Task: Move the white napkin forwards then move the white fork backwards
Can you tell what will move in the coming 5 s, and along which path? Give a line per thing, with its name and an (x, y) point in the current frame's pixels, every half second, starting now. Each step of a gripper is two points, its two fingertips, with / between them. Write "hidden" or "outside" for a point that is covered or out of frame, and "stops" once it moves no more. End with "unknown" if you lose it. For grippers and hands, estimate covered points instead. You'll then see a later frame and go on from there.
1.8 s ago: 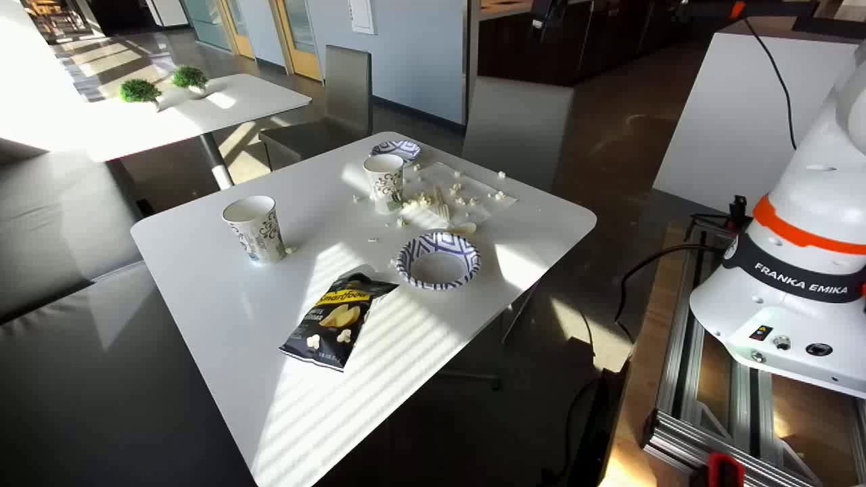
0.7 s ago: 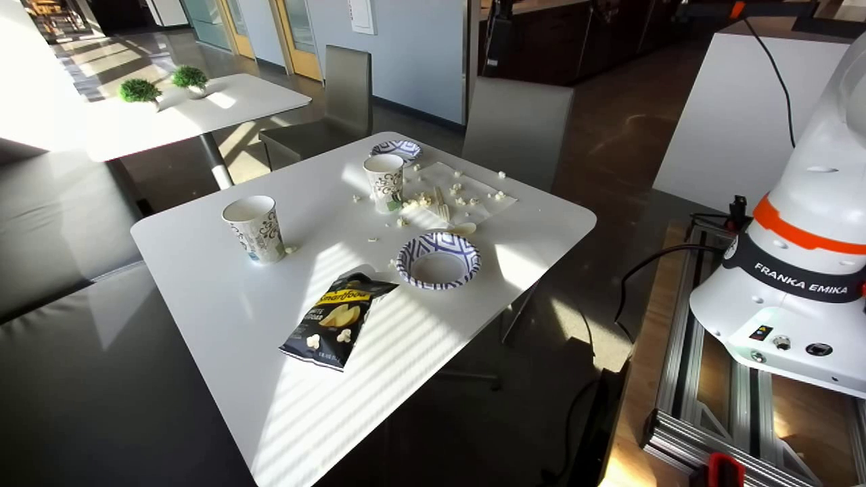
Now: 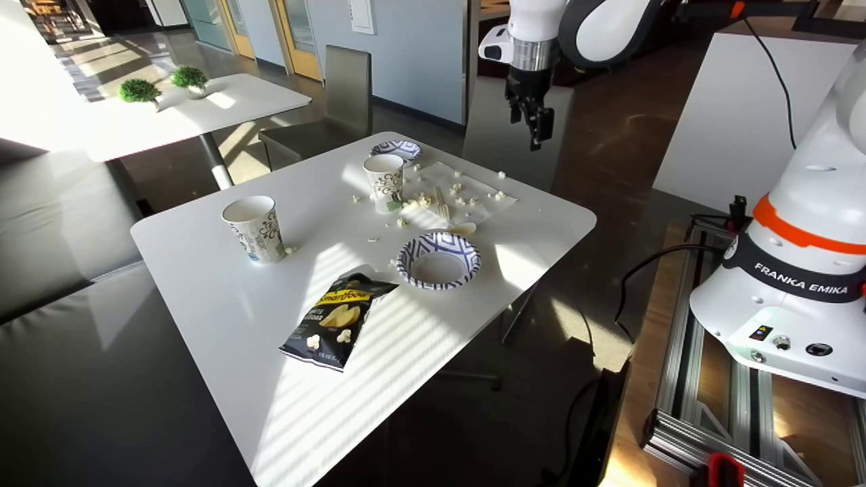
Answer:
gripper: (515, 123)/(534, 148) (515, 122)/(534, 148) (495, 119)/(511, 152) (476, 119)/(491, 156) (471, 149)/(486, 184) (465, 160)/(480, 194) (467, 176)/(484, 209) (475, 194)/(494, 226) (477, 193)/(492, 219) (462, 190)/(477, 215) (448, 196)/(464, 223)

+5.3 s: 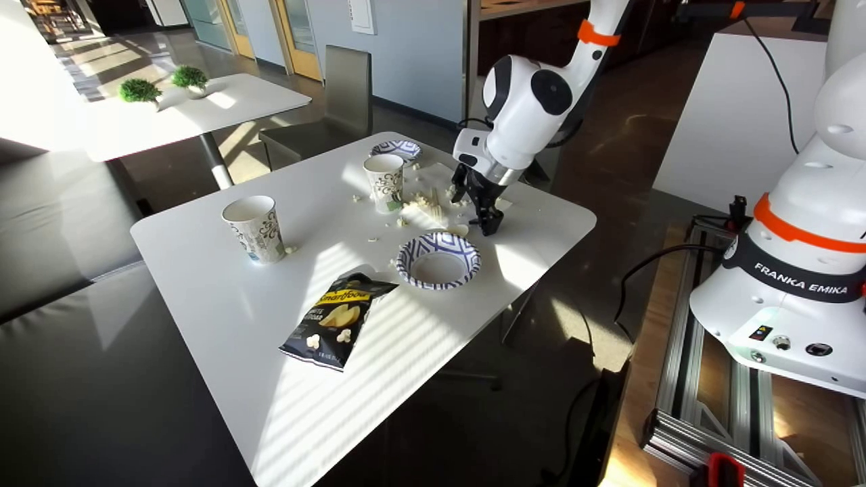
white napkin: (455, 195) (461, 199) (466, 205) (478, 216) (502, 226) (526, 224) (539, 208) (519, 206) (504, 210) (497, 213) (495, 214)
white plastic fork: (437, 204) (442, 208) (446, 213) (453, 225) (472, 234) (494, 226) (506, 210) (489, 205) (474, 208) (466, 211) (464, 211)
gripper: (455, 203)/(470, 228) (459, 210)/(474, 234) (460, 218)/(478, 244) (465, 234)/(486, 258) (489, 252)/(508, 274) (517, 236)/(529, 259) (521, 220)/(526, 237) (501, 213)/(506, 229) (481, 224)/(487, 240) (469, 228)/(476, 244) (468, 204)/(482, 232)

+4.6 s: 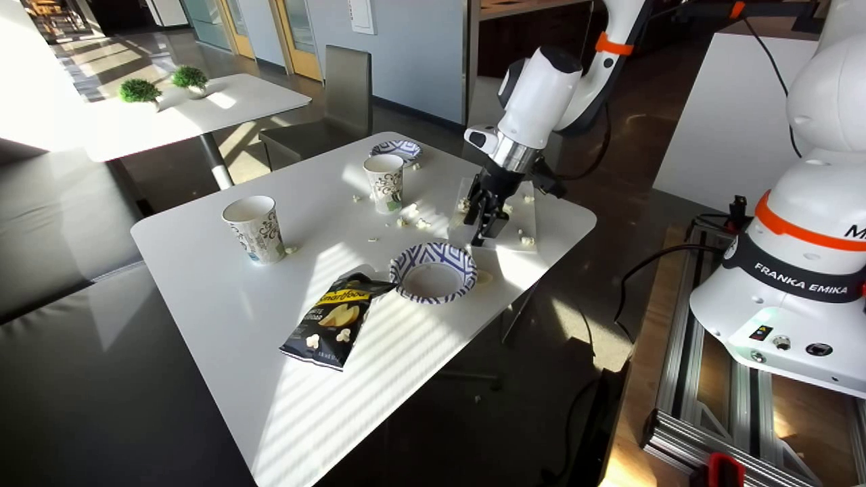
gripper: (468, 225)/(476, 245) (474, 201)/(492, 228) (552, 208)/(588, 230) (557, 214)/(590, 235) (557, 214)/(590, 235) (552, 204)/(582, 227) (526, 164)/(552, 190) (494, 159)/(513, 176) (479, 178)/(493, 192) (477, 199)/(481, 202) (472, 206)/(478, 210)

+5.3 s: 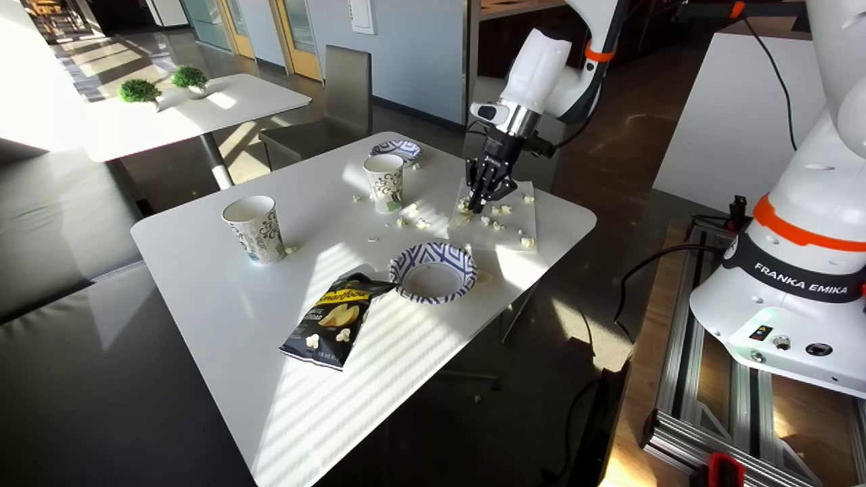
white plastic fork: (464, 211) (464, 211) (464, 211) (464, 211) (465, 212) (468, 213) (470, 202) (470, 181) (470, 147) (465, 142) (443, 149)
gripper: (472, 210)/(477, 214) (469, 209)/(476, 213) (464, 208)/(470, 212) (462, 211)/(470, 216) (463, 211)/(472, 217) (465, 214)/(474, 219) (468, 215)/(472, 217) (467, 186)/(470, 188) (468, 145)/(470, 147) (466, 141)/(467, 144) (437, 151)/(439, 153)

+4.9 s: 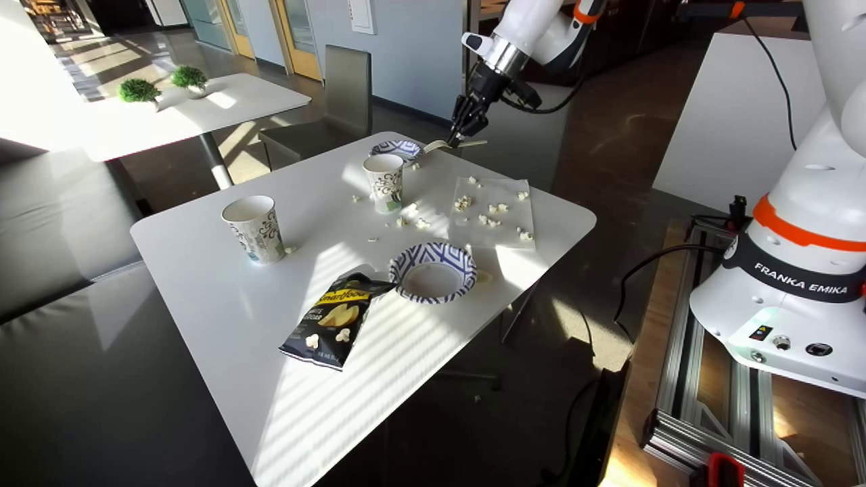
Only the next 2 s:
white plastic fork: (453, 145) (416, 163) (408, 170) stops
gripper: (451, 146)/(453, 148) (416, 164)/(418, 166) (414, 176)/(415, 178) (418, 176)/(422, 183) (469, 142)/(480, 154)

